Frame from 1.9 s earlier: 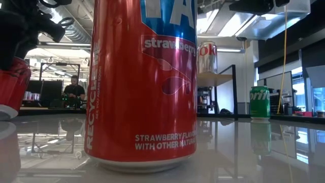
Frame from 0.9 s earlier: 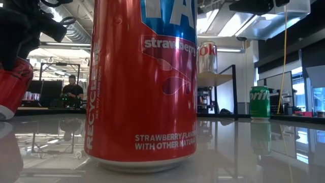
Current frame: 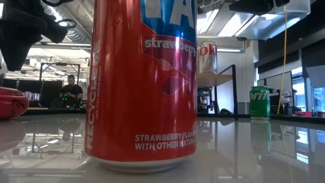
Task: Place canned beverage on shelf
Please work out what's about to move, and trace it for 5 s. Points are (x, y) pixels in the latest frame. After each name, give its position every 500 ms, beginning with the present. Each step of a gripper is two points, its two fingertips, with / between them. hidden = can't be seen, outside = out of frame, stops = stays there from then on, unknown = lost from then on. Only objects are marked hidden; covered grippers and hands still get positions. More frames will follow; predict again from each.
red Coca-Cola can: (4, 103) (2, 103) (12, 96) (44, 80) (75, 63) (93, 53) hidden hidden hidden hidden hidden
robot's left gripper: (10, 72)/(16, 71) outside outside outside (36, 89)/(45, 92) (124, 46)/(132, 39) (162, 40)/(172, 36) (171, 50)/(182, 48) (173, 52)/(185, 49) (174, 53)/(185, 48) (180, 52)/(192, 49)
robot's right gripper: outside/(230, 9) outside/(230, 9) outside/(229, 6) outside/(229, 6) outside/(229, 5) outside/(229, 7) outside/(229, 10) (234, 0)/(229, 12) (234, 1)/(229, 13) (234, 0)/(229, 12) (234, 4)/(230, 14)

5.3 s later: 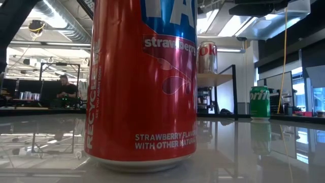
robot's left gripper: (180, 61)/(191, 59) (179, 63)/(192, 62) (178, 60)/(191, 59) (177, 42)/(190, 40) (173, 15)/(183, 10) (173, 8)/outside (177, 8)/outside outside outside outside (155, 38)/outside
robot's right gripper: (234, 2)/(229, 13) (235, 2)/(229, 14) (236, 1)/(229, 13) (236, 1)/(229, 13) (236, 2)/(229, 14) (236, 0)/(229, 13) (235, 0)/(229, 14) outside/(225, 19) outside/(238, 5) outside outside

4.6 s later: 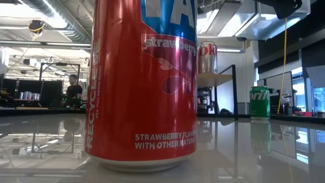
red strawberry Fanta can: (142, 75) (142, 75) (147, 75) (149, 75) (150, 78) (150, 81) (146, 82) stops
robot's left gripper: (174, 2)/outside (153, 46)/outside (161, 38)/outside (169, 51)/(152, 17) (161, 69)/(152, 57) (158, 73)/(148, 64) (170, 44)/(163, 18) (157, 46)/(169, 17) (147, 50)/(163, 26) (144, 58)/(160, 35) (151, 53)/(166, 28)
robot's right gripper: outside outside outside outside outside/(248, 6) outside/(247, 7) stops

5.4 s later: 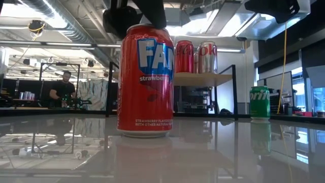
red strawberry Fanta can: (146, 81) (146, 81) (147, 81) (144, 40) (141, 8) (143, 13) (147, 23) (151, 41) (155, 58) (156, 61) (157, 62)
robot's left gripper: (147, 58)/(163, 33) (148, 75)/(163, 56) (153, 72)/(160, 59) (146, 39)/(147, 19) (144, 5)/outside (144, 8)/outside (149, 23)/(153, 17) (156, 48)/(160, 44) (156, 54)/(158, 51) (158, 59)/(160, 56) (159, 59)/(161, 56)
robot's right gripper: outside/(245, 8) outside/(245, 8) outside/(245, 8) outside/(244, 6) outside outside (207, 28)/(207, 33) (207, 39)/(207, 45) stops

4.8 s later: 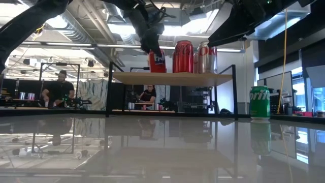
robot's left gripper: (158, 59)/(161, 56) (158, 60)/(161, 56) (160, 59)/(163, 56) (160, 59)/(164, 56) (159, 59)/(164, 56) (158, 60)/(163, 56) (155, 60)/(159, 58) (152, 52)/(158, 49) (151, 50)/(160, 47) (155, 45)/(167, 43) (156, 52)/(168, 50)

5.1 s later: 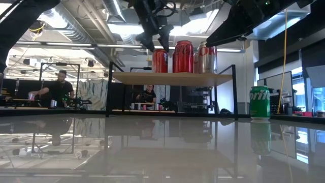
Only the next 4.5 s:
robot's left gripper: (156, 53)/(168, 51) (156, 57)/(168, 56) (159, 57)/(167, 56) (160, 54)/(165, 51) (162, 50)/(163, 48) (163, 51)/(162, 48) (165, 53)/(164, 52) stops

